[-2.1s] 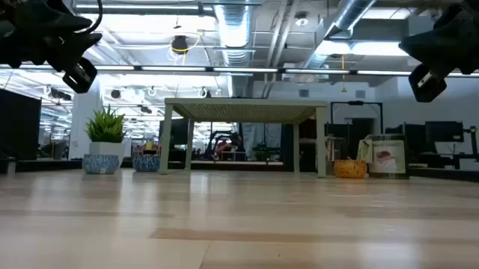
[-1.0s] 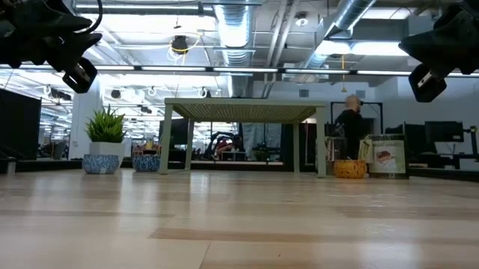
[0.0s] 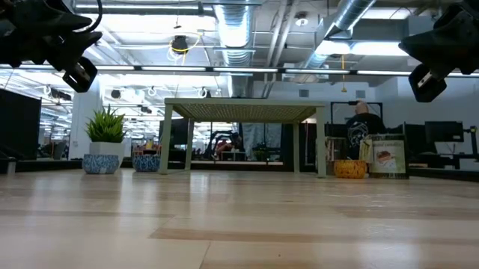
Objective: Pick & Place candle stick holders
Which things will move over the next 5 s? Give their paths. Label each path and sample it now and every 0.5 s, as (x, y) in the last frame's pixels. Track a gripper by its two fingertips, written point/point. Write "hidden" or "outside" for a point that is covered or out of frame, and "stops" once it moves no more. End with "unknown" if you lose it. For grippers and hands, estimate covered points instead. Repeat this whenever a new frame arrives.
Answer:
robot's left gripper: (100, 38)/(91, 26) (100, 12)/outside (102, 7)/outside outside outside outside outside outside outside outside outside
robot's right gripper: (400, 47)/(399, 49) (400, 36)/(398, 38) (397, 21)/(396, 23) (385, 36)/(384, 39) (384, 60)/(383, 62) stops

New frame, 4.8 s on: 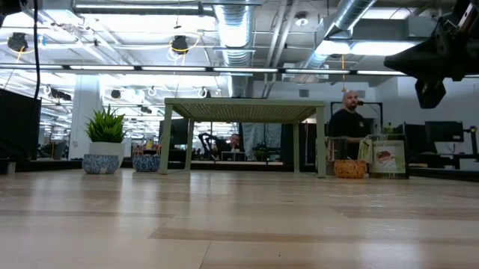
shiny silver cylindrical candle holder: hidden hidden hidden hidden hidden (5, 143) (32, 145) (96, 149) (138, 151) (166, 153) (168, 154)
robot's left gripper: outside outside outside outside outside outside (15, 109)/(28, 77) (52, 129)/(61, 99) (101, 137)/(106, 112) (129, 126)/(129, 125) (138, 129)/(139, 128)
robot's right gripper: (384, 63)/(383, 65) (384, 63)/(383, 65) (384, 63)/(383, 65) (384, 63)/(383, 65) (384, 63)/(383, 65) (383, 63)/(383, 65) (384, 63)/(383, 65) (384, 63)/(383, 65) (384, 63)/(383, 65) (384, 63)/(383, 65) (385, 31)/(384, 33)

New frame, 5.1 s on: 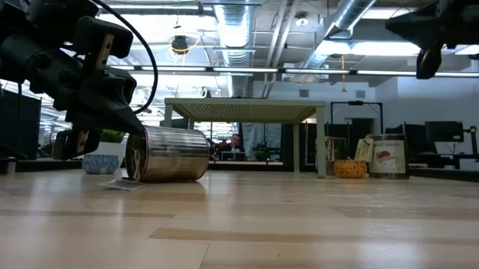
shiny silver cylindrical candle holder: (168, 154) (168, 154) (168, 153) (168, 153) (168, 153) (165, 153) (157, 152) (144, 152) (134, 152) stops
robot's left gripper: (139, 128)/(139, 128) (139, 128)/(139, 128) (131, 127)/(131, 127) (102, 106)/(103, 106) outside outside outside outside outside (21, 59)/(21, 59) (83, 141)/(83, 141)
robot's right gripper: (383, 26)/(383, 27) (328, 47)/(329, 50) (249, 59)/(252, 73) (195, 72)/(188, 79) (175, 110)/(164, 109) (191, 165)/(176, 154) (174, 159)/(164, 150) (157, 141)/(154, 139) (149, 111)/(148, 113) (137, 107)/(139, 111) (138, 111)/(144, 115)

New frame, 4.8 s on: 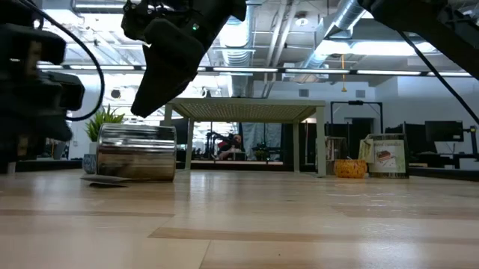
shiny silver cylindrical candle holder: (135, 152) (135, 152) (148, 153) (159, 153) (161, 154) (161, 153) (161, 153) (161, 150) (160, 136) (159, 122) (158, 89)
robot's left gripper: (65, 137)/(65, 137) (88, 146)/(88, 146) (111, 144)/(111, 144) (130, 133)/(130, 133) (119, 132)/(119, 131) (67, 138)/(67, 137) (20, 140)/(20, 140) stops
robot's right gripper: (138, 111)/(144, 115) (140, 112)/(146, 117) (140, 112)/(146, 117) (146, 113)/(153, 122) (142, 113)/(155, 125) (140, 108)/(155, 122) (136, 108)/(148, 118) (136, 151)/(151, 154) (154, 176)/(165, 173) (152, 166)/(167, 166) (142, 96)/(160, 109)

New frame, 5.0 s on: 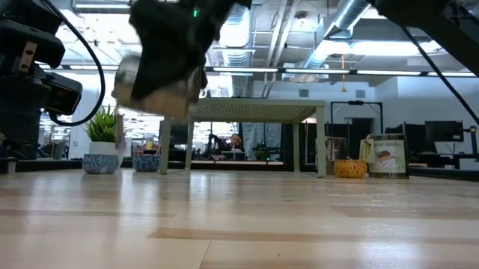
shiny silver cylindrical candle holder: (158, 89) (216, 19) (247, 2) (253, 40) (250, 62) (247, 77) (247, 85) (250, 86) (251, 87) (251, 87) (243, 87)
robot's left gripper: (18, 142)/(18, 142) (23, 142)/(23, 141) (39, 139)/(39, 139) (46, 135)/(46, 135) (54, 126)/(54, 126) (61, 126)/(61, 125) (65, 123)/(65, 123) (73, 121)/(73, 120) (84, 106)/(84, 106) (88, 105)/(89, 105) (93, 105)/(93, 104)
robot's right gripper: (142, 96)/(160, 109) outside/(201, 12) outside (237, 24)/(246, 41) (223, 65)/(236, 78) (226, 87)/(239, 98) (231, 90)/(246, 100) (251, 56)/(263, 68) (291, 28)/(299, 39) (304, 51)/(304, 51) (273, 83)/(274, 83)

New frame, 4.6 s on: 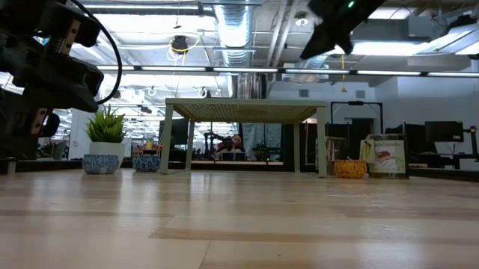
shiny silver cylindrical candle holder: (251, 87) (241, 87) (231, 88) (223, 89) (220, 89) (216, 90) (213, 90) (210, 90) (207, 90) stops
robot's left gripper: (91, 105)/(91, 105) (94, 105)/(94, 105) (94, 105)/(94, 105) (94, 105)/(94, 105) (98, 106)/(98, 106) (98, 106)/(98, 106) (98, 106)/(99, 106) (100, 106)/(100, 106) (104, 106)/(104, 106) (112, 101)/(117, 86) (118, 98)/(126, 76)
robot's right gripper: (299, 62)/(299, 62) (269, 90)/(269, 90) (237, 90)/(237, 90) (219, 89)/(219, 89) (240, 92)/(240, 92) (229, 95)/(229, 95) (230, 95)/(230, 95) (217, 98)/(217, 98) (268, 71)/(268, 71) (370, 70)/(375, 71) (397, 90)/(410, 94)

